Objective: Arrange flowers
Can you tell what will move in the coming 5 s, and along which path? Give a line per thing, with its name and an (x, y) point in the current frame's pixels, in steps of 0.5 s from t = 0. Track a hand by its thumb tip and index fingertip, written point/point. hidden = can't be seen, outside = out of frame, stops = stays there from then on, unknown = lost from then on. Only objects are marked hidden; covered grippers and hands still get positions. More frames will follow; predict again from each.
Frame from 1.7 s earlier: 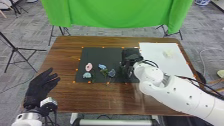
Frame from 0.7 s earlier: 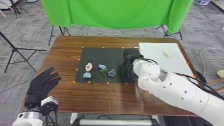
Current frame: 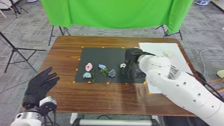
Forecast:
large cream-white flower: (169, 54) hidden hidden hidden hidden hidden hidden hidden hidden (135, 73) (132, 72)
left black-gloved robot hand: (51, 68)/(56, 74) (53, 68)/(57, 74) (54, 68)/(59, 74) (55, 67)/(60, 73) (56, 67)/(61, 73) (56, 67)/(61, 73) (56, 69)/(60, 74) (55, 69)/(60, 75) (56, 69)/(60, 75) stops
right black-gloved robot hand: (127, 62)/(129, 64) (144, 59)/(145, 62) (161, 55)/(160, 60) (164, 57)/(165, 61) (167, 58)/(169, 62) (167, 55)/(169, 59) (164, 49)/(167, 53) (153, 54)/(156, 58) (138, 68)/(141, 71) (130, 72)/(134, 75) (127, 71)/(130, 75)

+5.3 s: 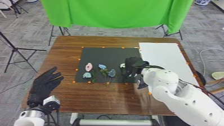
left black-gloved robot hand: (56, 68)/(60, 73) (56, 68)/(61, 74) (52, 67)/(57, 73) (48, 66)/(53, 73) (42, 65)/(48, 71) (39, 64)/(45, 70) (37, 62)/(44, 68) (38, 62)/(45, 68) (38, 60)/(45, 67) (37, 59)/(45, 66) (37, 58)/(44, 65)
right black-gloved robot hand: (127, 71)/(130, 75) (126, 70)/(129, 74) (140, 59)/(140, 64) (153, 47)/(152, 54) (164, 50)/(160, 57) (173, 55)/(169, 62) (171, 57)/(167, 64) (168, 54)/(164, 61) (170, 51)/(165, 58) (168, 51)/(164, 58) (167, 51)/(163, 58)

